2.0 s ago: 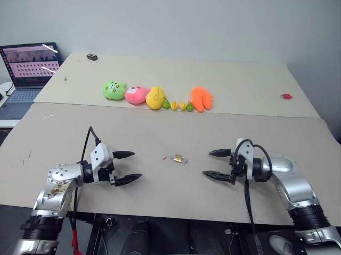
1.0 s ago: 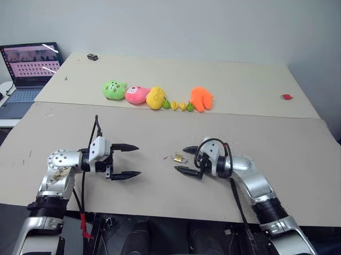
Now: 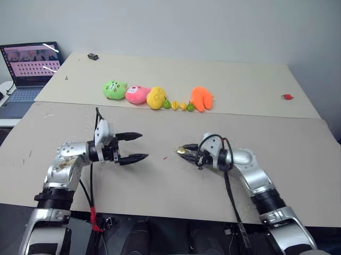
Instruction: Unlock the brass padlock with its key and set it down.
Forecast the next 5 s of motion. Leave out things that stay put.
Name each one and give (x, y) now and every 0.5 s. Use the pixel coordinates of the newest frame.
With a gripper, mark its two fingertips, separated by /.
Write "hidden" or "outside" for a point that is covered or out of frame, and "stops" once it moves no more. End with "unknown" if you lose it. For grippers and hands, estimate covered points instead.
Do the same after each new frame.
brass padlock: (183, 151) (183, 143) (178, 146) (178, 146) (178, 146) (177, 147) (176, 148) (185, 142) (181, 138) stops
small silver key: (175, 150) (173, 143) (168, 147) (168, 147) (167, 146) (167, 147) (165, 149) (176, 142) (170, 139) stops
left gripper: (142, 135)/(149, 155) (152, 143)/(159, 146) (162, 136)/(165, 128) (166, 151)/(170, 146) (167, 149)/(170, 147) (169, 146)/(170, 145) (170, 141)/(172, 140) (159, 141)/(161, 140) (161, 139)/(163, 138) (168, 142)/(170, 141) (168, 141)/(170, 140)
right gripper: (181, 147)/(178, 154) (179, 138)/(177, 147) (174, 141)/(173, 151) (174, 141)/(173, 151) (173, 141)/(173, 151) (172, 141)/(172, 152) (171, 143)/(170, 154) (181, 137)/(181, 147) (176, 133)/(175, 143) stops

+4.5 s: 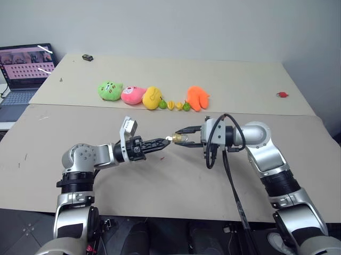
left gripper: (168, 142)/(170, 141) (168, 141)/(170, 140) (168, 140)/(170, 139) (169, 139)/(170, 137) (171, 138)/(172, 138) (172, 138)/(173, 139) (172, 134)/(175, 131) (173, 140)/(178, 132) (175, 138)/(180, 132) (175, 138)/(179, 133) (172, 139)/(176, 134)

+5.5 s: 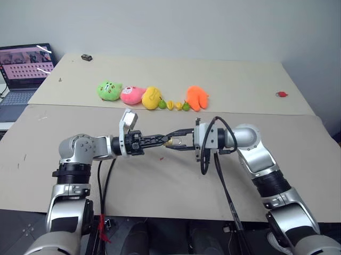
brass padlock: (172, 141) (175, 148) (171, 138) (171, 135) (171, 133) stops
small silver key: (161, 142) (164, 148) (160, 140) (161, 137) (160, 135) (160, 135) stops
left gripper: (165, 143)/(169, 138) (170, 148)/(175, 144) (166, 139)/(170, 134) (167, 136)/(171, 131) (166, 134)/(170, 129) (166, 134)/(170, 129) (165, 132)/(169, 127) stops
right gripper: (166, 135)/(165, 147) (170, 131)/(173, 152) (186, 129)/(184, 143) (182, 130)/(182, 134) (178, 124)/(178, 126) (175, 127)/(175, 130) (170, 137)/(170, 139) (173, 130)/(173, 132) (179, 124)/(179, 126) (186, 119)/(186, 120) (186, 116)/(186, 117)

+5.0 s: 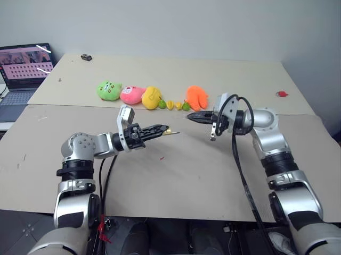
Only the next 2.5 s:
brass padlock: (169, 131) (169, 131) (165, 140) (157, 158) (152, 164) (152, 164)
small silver key: (159, 132) (159, 132) (157, 141) (150, 160) (145, 168) (145, 168)
left gripper: (165, 131)/(169, 126) (165, 131)/(169, 126) (162, 137)/(166, 132) (156, 149)/(159, 146) (148, 146)/(152, 142) (139, 139)/(142, 134)
right gripper: (186, 116)/(186, 117) (178, 130)/(178, 133) (180, 131)/(180, 133) (184, 132)/(184, 134) (185, 134)/(185, 135) (187, 134)/(187, 135)

